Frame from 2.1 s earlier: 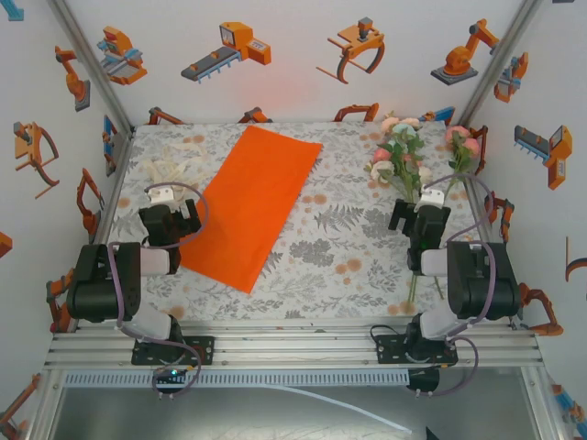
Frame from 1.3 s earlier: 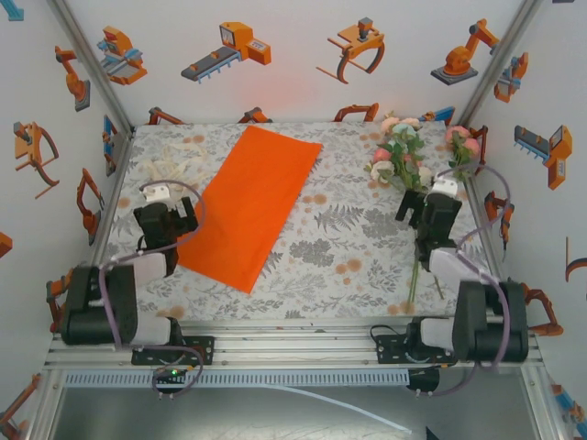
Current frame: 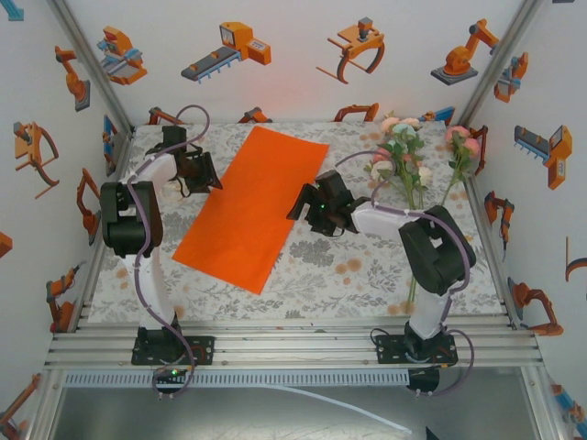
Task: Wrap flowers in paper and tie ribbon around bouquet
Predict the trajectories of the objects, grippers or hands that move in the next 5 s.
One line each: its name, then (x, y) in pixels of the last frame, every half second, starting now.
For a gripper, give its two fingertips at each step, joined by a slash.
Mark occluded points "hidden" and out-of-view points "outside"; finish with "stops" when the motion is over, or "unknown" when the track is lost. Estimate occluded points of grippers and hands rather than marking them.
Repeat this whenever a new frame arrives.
orange wrapping paper: (252, 208) (255, 209) (255, 209) (258, 209) (262, 210) (264, 211) (259, 210) (249, 209) (259, 208) (268, 207) (277, 206)
robot's left gripper: (209, 179)/(220, 175) (212, 175)/(222, 171) (211, 176)/(223, 172) (216, 177)/(222, 175) (222, 176)/(228, 173) (233, 179)/(239, 175) (234, 170)/(234, 170) (231, 164)/(231, 164) (230, 168)/(230, 168) (228, 172)/(233, 163) (172, 199)/(176, 193)
robot's right gripper: (296, 206)/(316, 216) (295, 207)/(309, 213) (292, 203)/(303, 207) (291, 203)/(299, 206) (290, 203)/(296, 205) (287, 203)/(293, 205) (282, 198)/(292, 201) (243, 241)/(263, 223) (211, 282)/(229, 250) (231, 250)/(231, 250) (271, 224)/(271, 224)

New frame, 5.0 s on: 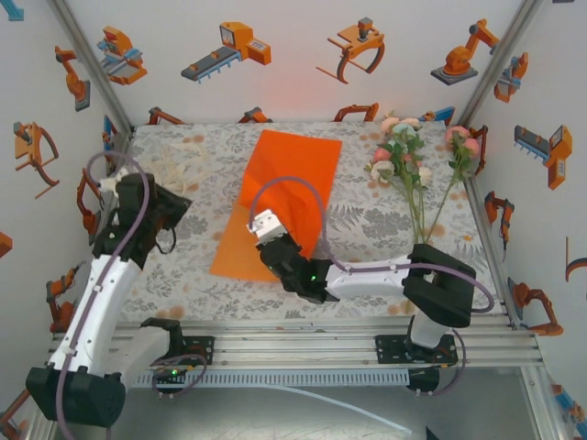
orange wrapping paper: (277, 206) (286, 203) (290, 202) (305, 200) (310, 209) (305, 216) (302, 217) (298, 224) (300, 224) (294, 225) (294, 227)
robot's left gripper: (171, 197)/(175, 191) (230, 237)/(230, 237) (228, 241)/(228, 241) (222, 240)/(222, 240) (206, 239)/(206, 239) (222, 227)/(222, 227) (215, 247)/(215, 247) (190, 226)/(190, 226) (243, 203)/(243, 203) (239, 199)/(239, 199) (226, 195)/(226, 195)
robot's right gripper: (271, 224)/(271, 224) (282, 221)/(282, 221) (306, 216)/(306, 216) (350, 238)/(367, 246) (367, 234)/(395, 246) (365, 214)/(366, 215) (358, 236)/(358, 236) (328, 268)/(328, 268) (351, 185)/(351, 185) (332, 189)/(332, 189) (339, 198)/(341, 198)

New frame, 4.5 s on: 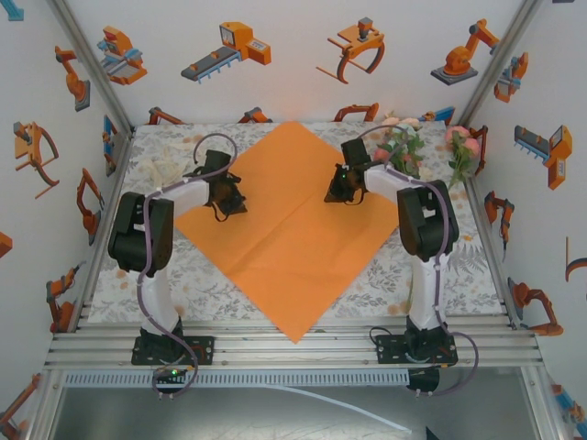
peach flower stem: (412, 181) (412, 181) (412, 181) (416, 176) (410, 165) (343, 167) (275, 168) (251, 177) (252, 182) stops
robot's left gripper: (239, 199)/(239, 199) (226, 195)/(226, 195) (251, 200)/(260, 196) (248, 214)/(259, 212) (248, 214)/(260, 210) (215, 195)/(239, 189) (196, 218)/(225, 209) (199, 222)/(228, 212) (231, 212)/(255, 208) (269, 219)/(290, 221) (266, 217)/(289, 219)
robot's right gripper: (332, 189)/(332, 189) (339, 198)/(342, 199) (414, 163)/(427, 167) (420, 183)/(424, 184) (442, 151)/(442, 151) (335, 112)/(335, 112) (252, 164)/(252, 164) (258, 180)/(265, 181) (339, 127)/(353, 130) (415, 181)/(425, 184) (411, 177)/(412, 177)

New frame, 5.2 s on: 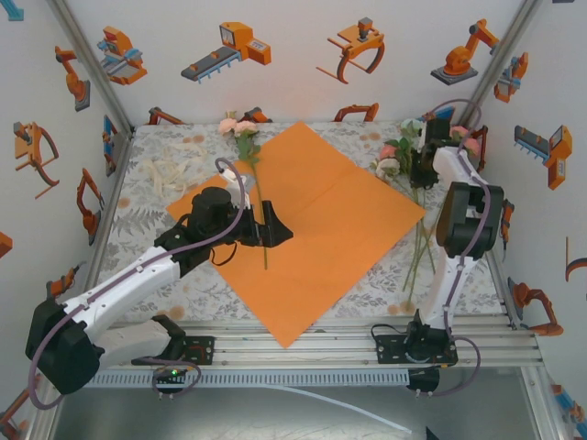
pale blue flower stem: (414, 191) (398, 130) (311, 143) (280, 169) (277, 177) stops
white flower stem: (413, 221) (413, 221) (413, 221) (413, 221) (413, 221) (413, 221) (413, 221) (376, 193) (339, 164) (299, 173) (282, 189)
robot's left gripper: (264, 216)/(288, 218) (245, 209)/(272, 212) (235, 209)/(263, 213) (230, 214)/(259, 218) (248, 215)/(274, 218) (265, 216)/(288, 220) (263, 214)/(287, 218) (261, 214)/(286, 217) (248, 212)/(275, 214) (233, 213)/(261, 213) (232, 216)/(261, 215)
robot's right gripper: (416, 174)/(416, 174) (418, 114)/(418, 114) (311, 123)/(311, 123) (280, 157)/(282, 158) (289, 135)/(299, 137) (407, 157)/(424, 162) (422, 186)/(432, 189) (432, 177)/(432, 177) (400, 126)/(400, 126) (301, 141)/(301, 141) (290, 154)/(302, 157)

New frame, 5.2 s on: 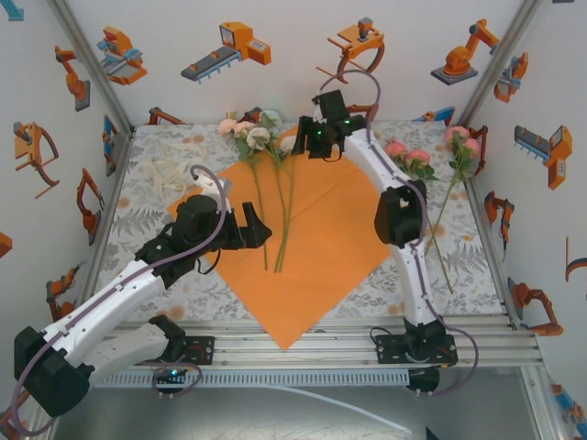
coral pink flower stem: (423, 205) (423, 205) (423, 205) (422, 202) (408, 149) (306, 168) (299, 178) stops
robot's left gripper: (237, 217)/(265, 216) (256, 213)/(280, 215) (256, 213)/(280, 215) (252, 212)/(277, 213) (250, 210)/(275, 212) (245, 211)/(270, 214) (243, 213)/(269, 216) (250, 214)/(274, 219) (252, 214)/(276, 222) (251, 210)/(275, 217) (245, 205)/(269, 211)
robot's right gripper: (297, 140)/(311, 143) (399, 146)/(419, 148) (416, 186)/(430, 187) (422, 188)/(423, 188) (415, 137)/(415, 137) (314, 150)/(314, 150) (300, 160)/(310, 165) (389, 119)/(406, 124) (460, 182)/(473, 191) (454, 188)/(463, 194) (455, 190)/(455, 190)

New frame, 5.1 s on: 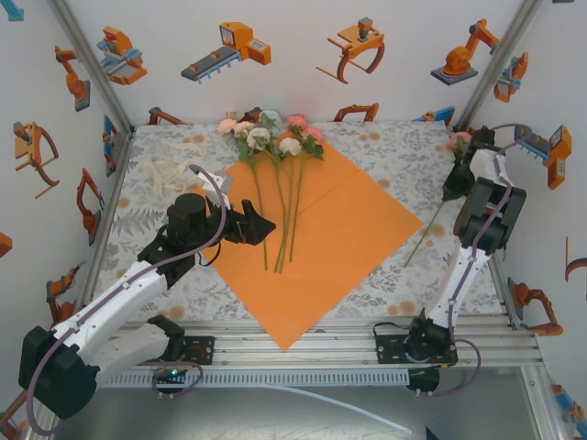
orange wrapping paper: (293, 228) (293, 228) (293, 228) (293, 228) (293, 228) (295, 225) (296, 220) (298, 215) (299, 211) stops
pink leafy flower stem: (447, 192) (378, 186) (309, 180) (310, 180) (311, 180) (313, 179) (314, 179) stops
robot's left gripper: (245, 205)/(269, 210) (242, 207)/(265, 213) (235, 209)/(259, 215) (228, 214)/(254, 216) (209, 266)/(231, 251) (230, 283)/(246, 265) (256, 274)/(272, 257) (258, 273)/(275, 257) (252, 250)/(277, 256) (251, 241)/(279, 251) (244, 243)/(272, 247)
robot's right gripper: (451, 189)/(451, 189) (373, 143)/(373, 143) (313, 176)/(313, 176) (311, 170)/(320, 173) (334, 233)/(354, 241) (336, 265)/(355, 275) (342, 273)/(361, 287) (348, 275)/(353, 281) (350, 262)/(350, 262) (349, 235)/(357, 248) (333, 232)/(348, 239)

